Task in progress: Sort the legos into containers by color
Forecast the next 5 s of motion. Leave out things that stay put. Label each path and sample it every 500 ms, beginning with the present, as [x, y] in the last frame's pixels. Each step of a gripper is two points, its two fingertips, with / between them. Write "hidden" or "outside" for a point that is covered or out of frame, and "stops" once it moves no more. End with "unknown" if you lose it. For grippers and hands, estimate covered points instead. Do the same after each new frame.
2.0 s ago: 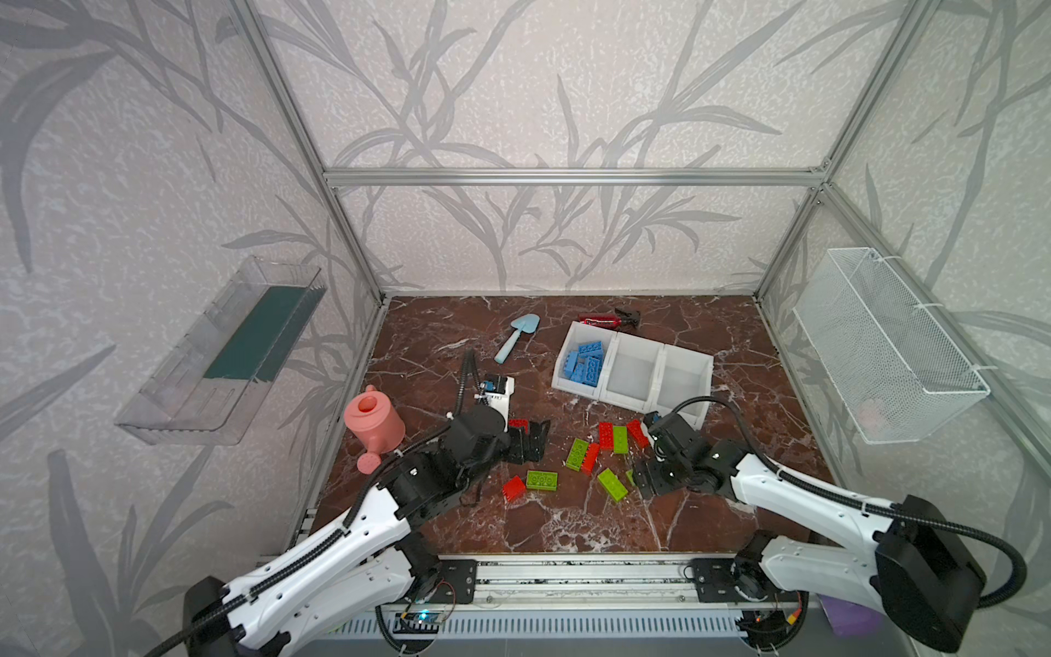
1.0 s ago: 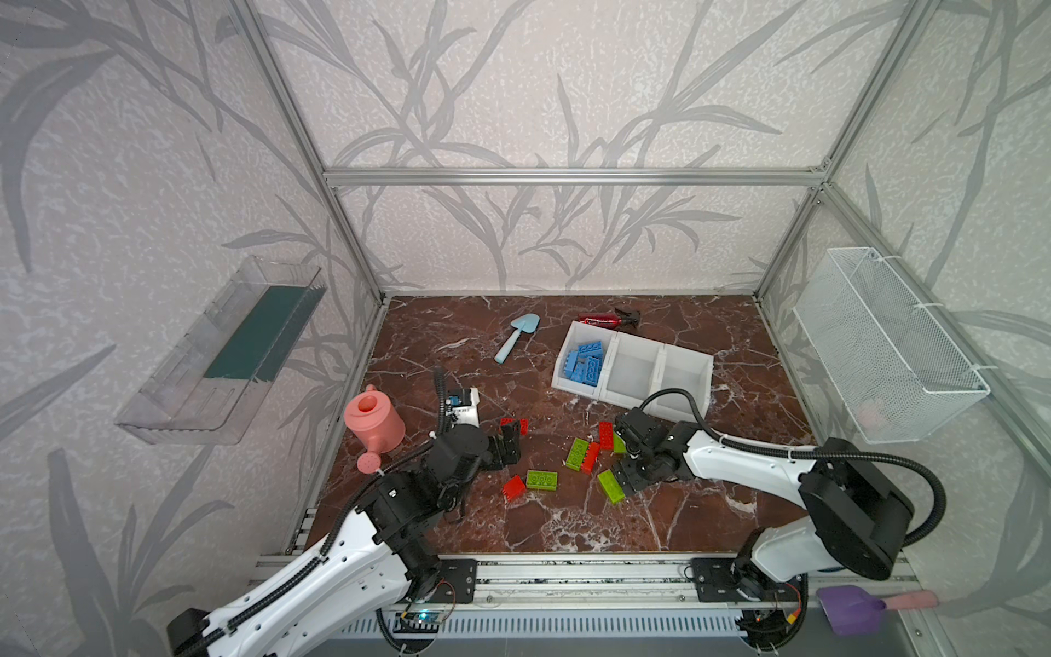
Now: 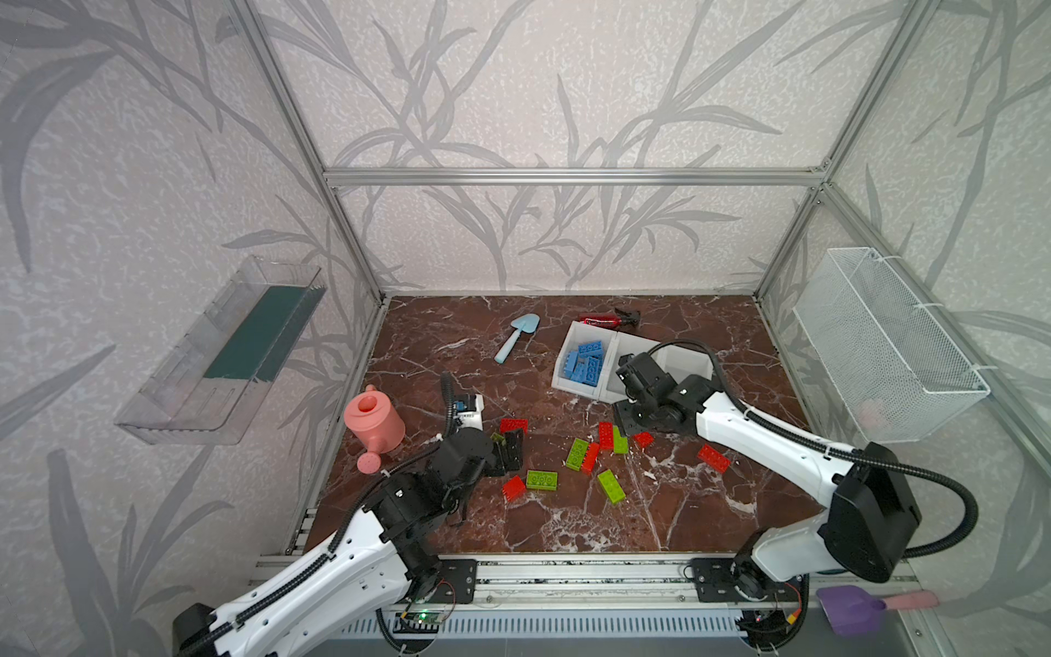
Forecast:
green lego brick: [496, 440] hidden hidden hidden hidden hidden hidden hidden hidden hidden [640, 389]
robot's left gripper: [479, 436]/[521, 432] [482, 446]/[523, 443] [464, 454]/[506, 448] [468, 464]/[506, 457] [474, 466]/[505, 459] [488, 456]/[504, 453] [495, 456]/[507, 454] [528, 419]/[540, 419] [591, 383]/[603, 385] [628, 371]/[639, 373] [622, 369]/[645, 373]
robot's right gripper: [617, 418]/[641, 411] [620, 365]/[643, 362] [616, 359]/[642, 357] [622, 367]/[648, 365] [622, 401]/[648, 397] [630, 411]/[655, 406] [633, 416]/[658, 411] [636, 444]/[659, 440] [641, 463]/[662, 460] [642, 476]/[662, 473] [640, 483]/[661, 478]

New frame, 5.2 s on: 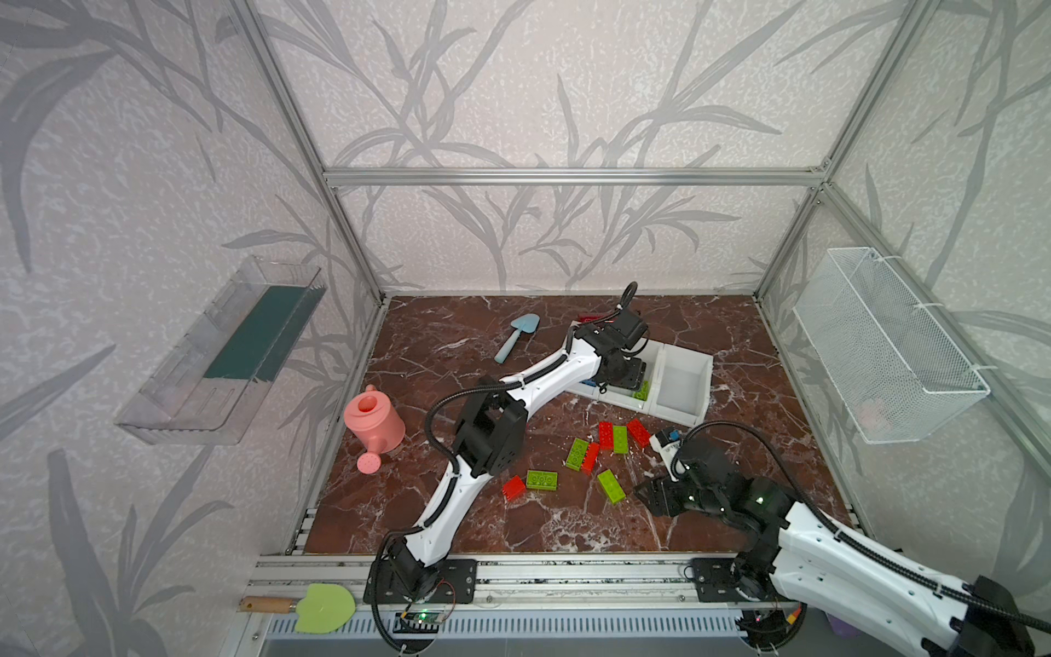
green lego brick: [611, 485] [611, 485] [611, 485] hidden hidden [634, 419] hidden hidden hidden [621, 381] [621, 381]
robot's left gripper: [613, 377]/[639, 382] [572, 375]/[608, 379] [513, 412]/[553, 413] [493, 433]/[531, 431] [486, 443]/[524, 441] [488, 448]/[526, 446] [491, 457]/[529, 455] [497, 467]/[532, 464] [502, 472]/[537, 469] [514, 462]/[551, 462] [522, 463]/[561, 466]
robot's right gripper: [634, 491]/[657, 482] [612, 498]/[638, 480] [603, 499]/[629, 480] [599, 497]/[620, 482] [605, 490]/[615, 483] [611, 456]/[622, 450] [640, 394]/[651, 392] [636, 367]/[647, 366] [623, 359]/[645, 357] [630, 363]/[654, 362] [645, 412]/[670, 411]

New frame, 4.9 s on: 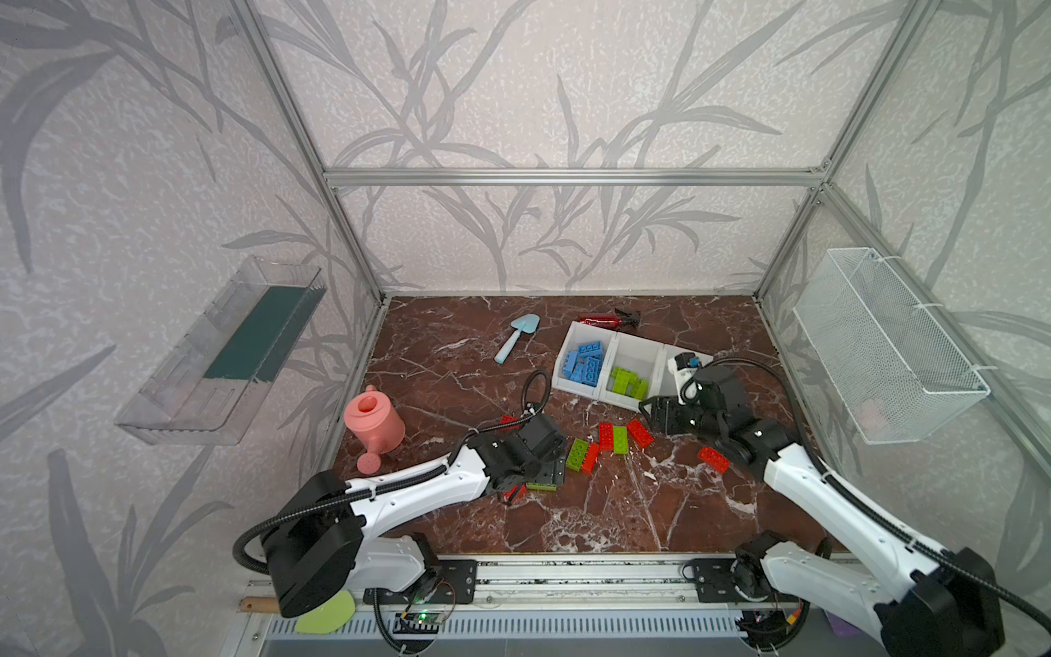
green lego brick: [542, 480] [542, 480] hidden hidden hidden hidden hidden hidden [626, 379] stops
robot's left gripper: [522, 461]/[560, 464] [526, 465]/[564, 468] [533, 476]/[566, 480] [542, 467]/[568, 469] [577, 412]/[604, 417] [616, 368]/[642, 373] [620, 359]/[644, 362] [603, 368]/[636, 373] [555, 389]/[589, 392] [515, 425]/[549, 425] [502, 439]/[537, 438]
robot's right gripper: [640, 403]/[665, 402] [650, 426]/[675, 424] [652, 427]/[677, 425] [652, 428]/[678, 426] [653, 438]/[678, 437] [654, 446]/[678, 445] [653, 449]/[677, 447] [636, 459]/[662, 454] [619, 455]/[646, 451] [612, 458]/[640, 454] [608, 449]/[633, 447]

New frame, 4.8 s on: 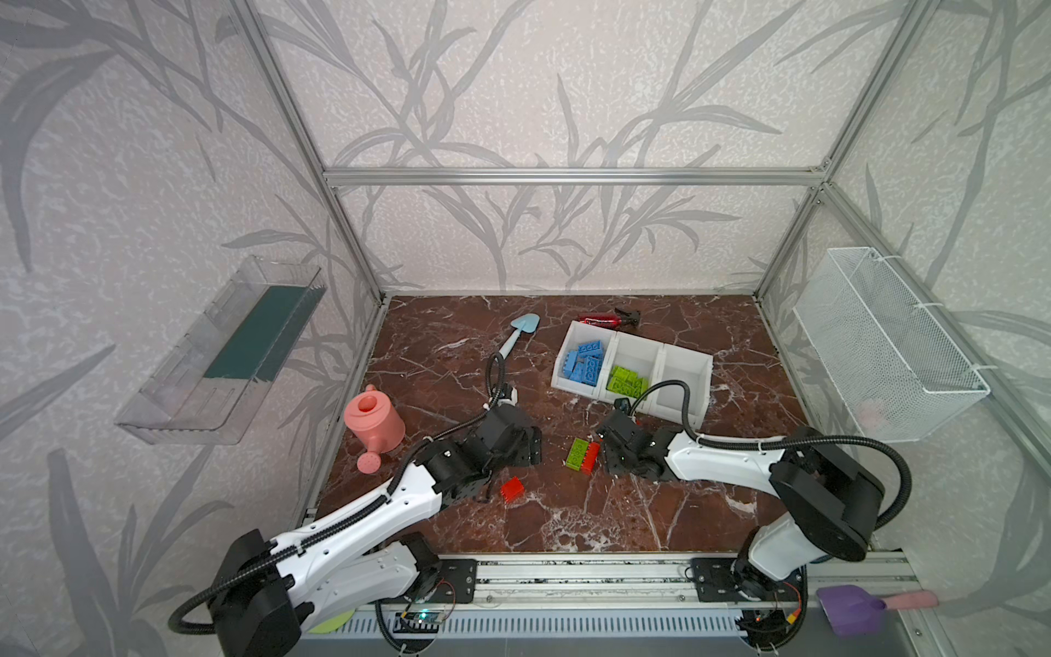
green lego brick: hidden hidden hidden [627, 417] hidden hidden [636, 378] stops
robot's left gripper: [505, 436]/[540, 436] [501, 442]/[535, 441] [502, 443]/[537, 443] [497, 445]/[536, 445] [505, 451]/[544, 453] [524, 451]/[560, 457] [526, 448]/[561, 454] [527, 454]/[562, 463] [549, 454]/[582, 464] [561, 455]/[593, 466] [573, 450]/[589, 456]
robot's right gripper: [606, 454]/[633, 450] [612, 444]/[631, 442] [614, 445]/[626, 444] [625, 424]/[637, 423] [638, 378]/[649, 379] [633, 365]/[650, 368] [635, 354]/[659, 358] [652, 406]/[674, 408] [653, 430]/[674, 432] stops

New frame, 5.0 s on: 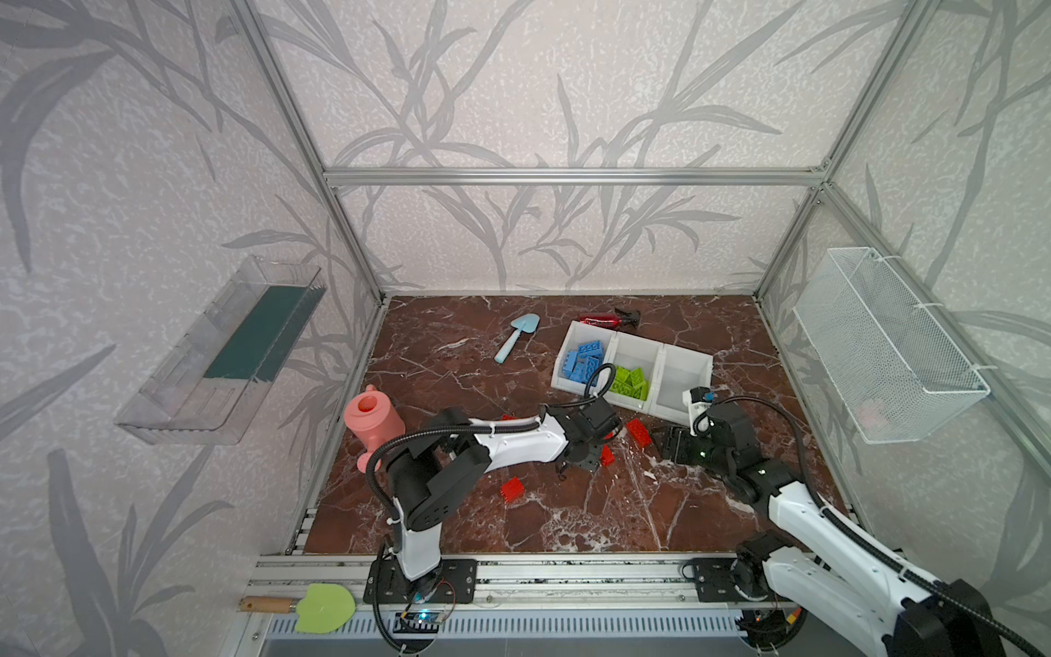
robot's left gripper: [573, 450]/[589, 456] [566, 444]/[581, 448] [568, 427]/[584, 432] [564, 450]/[591, 463] [567, 454]/[586, 464] [567, 449]/[579, 455] [583, 419]/[595, 424] [622, 396]/[633, 402] [625, 375]/[636, 380] [619, 375]/[641, 385] [598, 366]/[625, 376]

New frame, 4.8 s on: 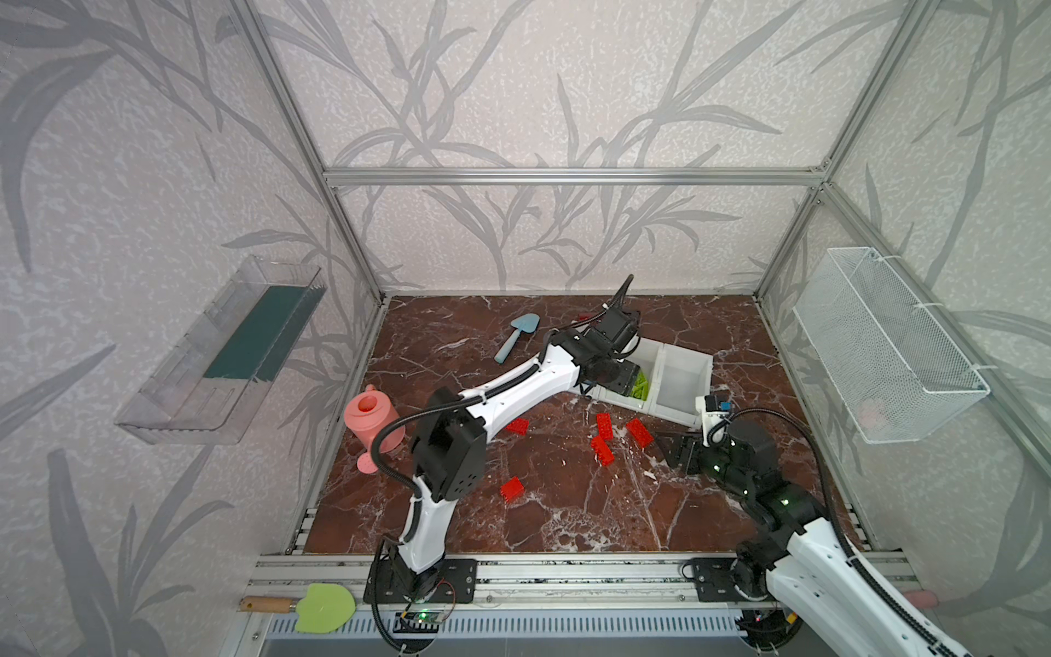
red lego brick: [639, 432] hidden hidden hidden hidden [640, 399] [669, 388] [677, 382] [678, 388] [677, 396] [677, 397]
robot's left gripper: [607, 372]/[632, 382] [574, 397]/[602, 406] [527, 437]/[556, 443] [508, 445]/[536, 447] [503, 445]/[531, 447] [496, 449]/[532, 450] [504, 449]/[543, 450] [513, 451]/[552, 453] [515, 449]/[554, 448] [546, 448]/[586, 445] [575, 446]/[614, 443]
robot's right gripper: [655, 435]/[677, 434] [644, 439]/[669, 436] [634, 442]/[660, 437] [629, 439]/[646, 434] [631, 439]/[642, 435] [634, 413]/[645, 410] [664, 394]/[675, 395] [674, 376]/[686, 379] [670, 373]/[693, 379] [678, 394]/[700, 401] [679, 415]/[701, 422]

